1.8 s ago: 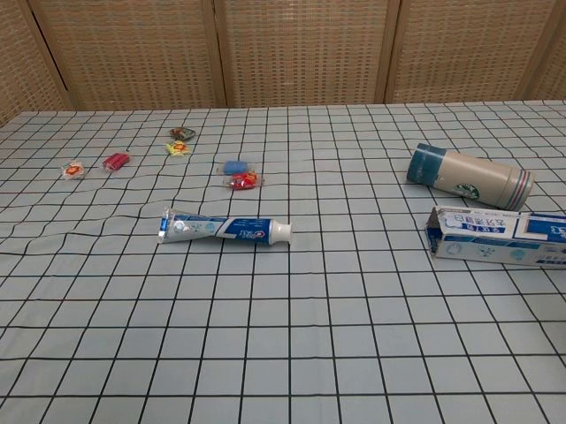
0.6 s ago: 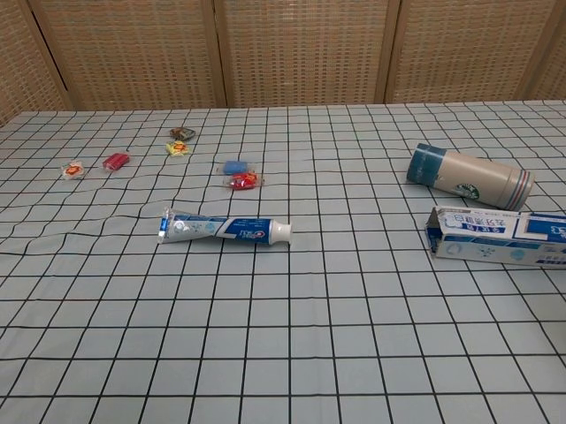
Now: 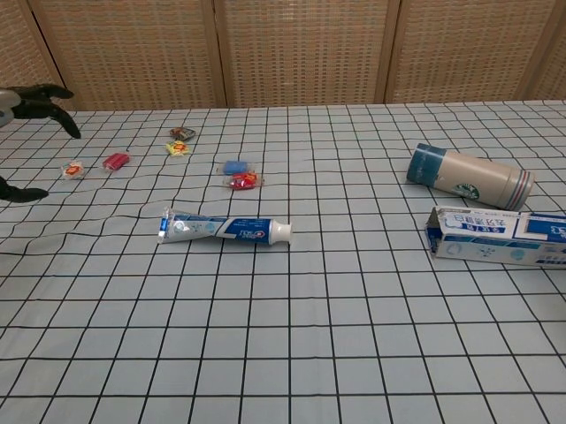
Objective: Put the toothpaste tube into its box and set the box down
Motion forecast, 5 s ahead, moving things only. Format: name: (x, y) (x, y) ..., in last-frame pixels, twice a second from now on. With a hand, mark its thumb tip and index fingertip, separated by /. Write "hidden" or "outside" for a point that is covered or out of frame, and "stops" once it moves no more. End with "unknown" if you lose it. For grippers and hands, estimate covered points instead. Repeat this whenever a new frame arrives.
blue and white toothpaste tube: (226, 230) (226, 230) (226, 230) (226, 230) (231, 210) (180, 144) (91, 90) (53, 84) (53, 88) (49, 78) (44, 66)
blue and white toothpaste box: (520, 239) (520, 239) (520, 239) (520, 239) (520, 239) (520, 239) (520, 239) (520, 239) (520, 239) (509, 227) (491, 201)
beige Starbucks thermos: (470, 178) (470, 178) (470, 178) (470, 178) (470, 178) (470, 178) (470, 178) (470, 178) (469, 178) (464, 183) (459, 192)
left robot hand: (47, 193)/(79, 137) (164, 221)/(193, 175) (200, 238)/(226, 197) (217, 243)/(238, 208) (230, 222)/(242, 200) (179, 155)/(192, 131) (88, 101)/(103, 76) (52, 95)/(62, 71) (53, 99)/(64, 75) (48, 90)/(58, 65) (42, 78)/(52, 52)
right robot hand: outside outside outside outside outside outside (547, 246)/(499, 170) (539, 246)/(501, 189) (555, 257)/(522, 204) (541, 246)/(522, 202) (522, 221)/(512, 182)

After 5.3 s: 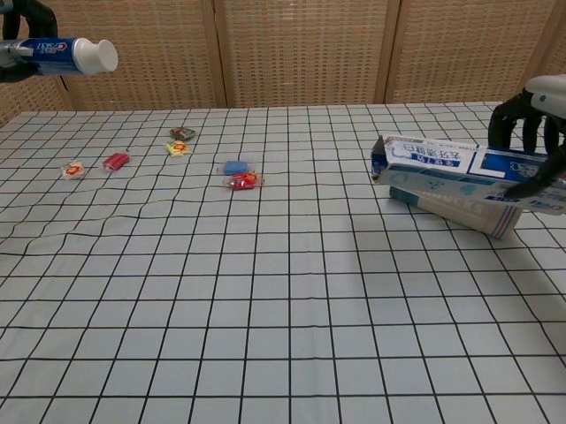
blue and white toothpaste tube: (40, 57) (47, 44) (55, 33) (78, 29) (109, 16) (146, 32) (168, 37) (190, 27) (229, 10) hidden (270, 112)
blue and white toothpaste box: (473, 175) (406, 158) (366, 126) (360, 101) (346, 96) (340, 98) (339, 98) (334, 95) (329, 87) (331, 85) (337, 105)
left robot hand: (36, 69)/(47, 42) (43, 56)/(56, 29) (53, 43)/(66, 18) (76, 38)/(95, 17) (103, 23)/(126, 5) (140, 40)/(164, 22) (162, 46)/(187, 28) (180, 36)/(204, 17) outside outside outside
right robot hand: (506, 194)/(497, 154) (433, 176)/(424, 137) (392, 143)/(386, 104) (386, 120)/(383, 81) (372, 116)/(370, 76) (366, 118)/(365, 78) (365, 119)/(365, 79) (360, 120)/(362, 80) (355, 123)/(359, 84) (355, 128)/(362, 88) (356, 126)/(363, 92)

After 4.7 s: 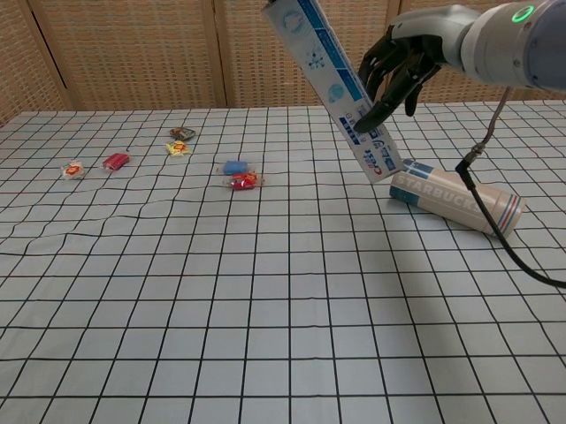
blue and white toothpaste tube: hidden (270, 112) (270, 77) hidden hidden hidden hidden hidden hidden hidden hidden
blue and white toothpaste box: (333, 86) (339, 118) (341, 95) (356, 62) (382, 25) (426, 4) (434, 3) (468, 39) (507, 88) (541, 141) (557, 171)
left robot hand: outside outside outside outside outside outside (59, 9)/(75, 0) (54, 26)/(71, 0) (46, 46)/(63, 0) (27, 62)/(40, 0) (6, 67)/(13, 0)
right robot hand: (356, 130)/(364, 89) (356, 124)/(363, 94) (357, 103)/(368, 79) (368, 73)/(383, 54) (386, 36)/(405, 20) (424, 0)/(444, 0) (434, 0)/(454, 0) (475, 46)/(492, 32) (515, 93)/(529, 64) outside outside

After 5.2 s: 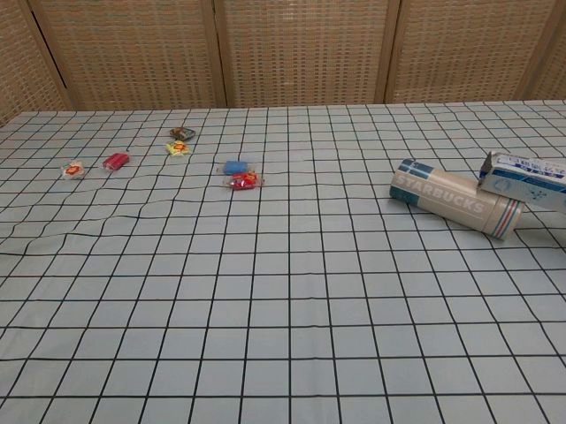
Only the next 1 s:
robot's left hand: (8, 22) outside outside

